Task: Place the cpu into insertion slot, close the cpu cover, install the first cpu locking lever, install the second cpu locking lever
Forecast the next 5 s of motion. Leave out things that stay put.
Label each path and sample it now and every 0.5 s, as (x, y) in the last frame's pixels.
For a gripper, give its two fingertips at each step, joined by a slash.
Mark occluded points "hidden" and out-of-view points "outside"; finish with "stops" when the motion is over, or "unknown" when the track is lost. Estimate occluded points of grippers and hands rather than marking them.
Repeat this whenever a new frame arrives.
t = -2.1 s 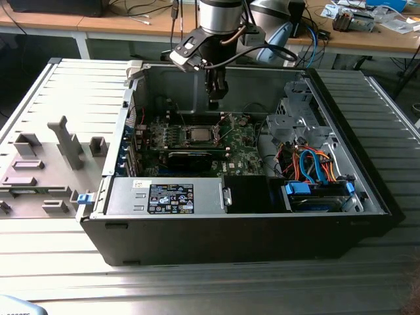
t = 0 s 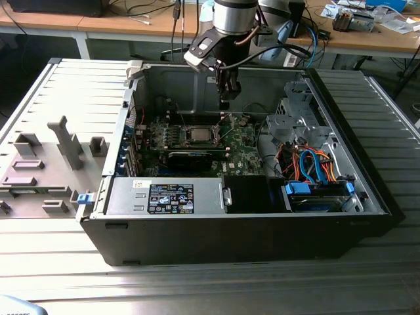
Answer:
gripper: (224, 110)/(223, 110) (225, 110)/(225, 110) (227, 110)/(227, 110) (229, 110)/(229, 110) (231, 110)/(230, 110) (232, 110)/(232, 110) (234, 110)/(234, 110) (236, 110)/(236, 110) (238, 110)/(238, 110) stops

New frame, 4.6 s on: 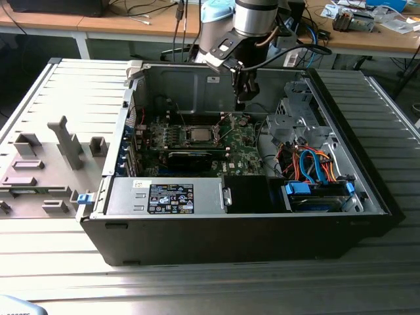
gripper: (239, 110)/(239, 110) (240, 110)/(240, 110) (242, 110)/(242, 110) (242, 112)/(242, 112) (243, 115)/(243, 114) (243, 116)/(243, 116) (244, 117)/(244, 117) (245, 118)/(245, 118) (245, 120)/(245, 120) stops

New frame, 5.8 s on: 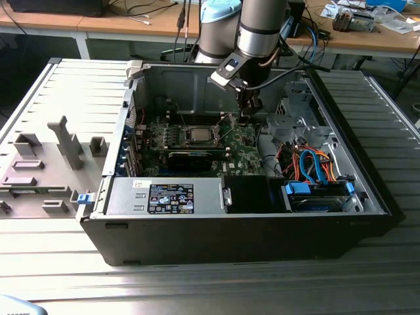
metal CPU socket cover: (224, 127) (222, 126) (220, 126) (218, 125) (213, 128) (208, 130) (203, 132) stops
gripper: (242, 122)/(242, 122) (240, 122)/(240, 122) (231, 122)/(231, 122) (229, 122)/(229, 122) (226, 122)/(226, 122) (221, 122)/(221, 122) (219, 122)/(219, 122) (215, 122)/(215, 122) (214, 123)/(214, 123) stops

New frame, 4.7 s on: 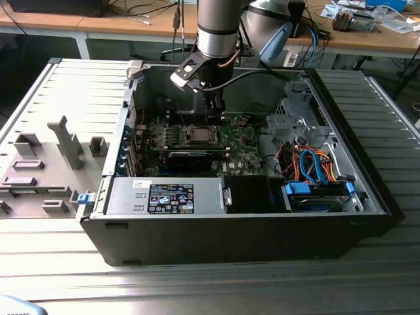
gripper: (211, 124)/(211, 124) (210, 124)/(210, 124) (208, 125)/(208, 125) (206, 125)/(206, 125) (204, 126)/(204, 126) (202, 127)/(202, 127) (201, 128)/(201, 128) (201, 129)/(200, 129) (200, 130)/(200, 129) stops

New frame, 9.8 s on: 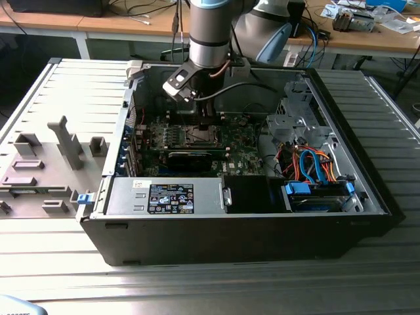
gripper: (204, 130)/(204, 130) (204, 129)/(204, 129) (204, 129)/(204, 129) (204, 129)/(204, 129) (204, 128)/(204, 128) (204, 127)/(204, 127) (204, 126)/(204, 126) (204, 124)/(204, 124) stops

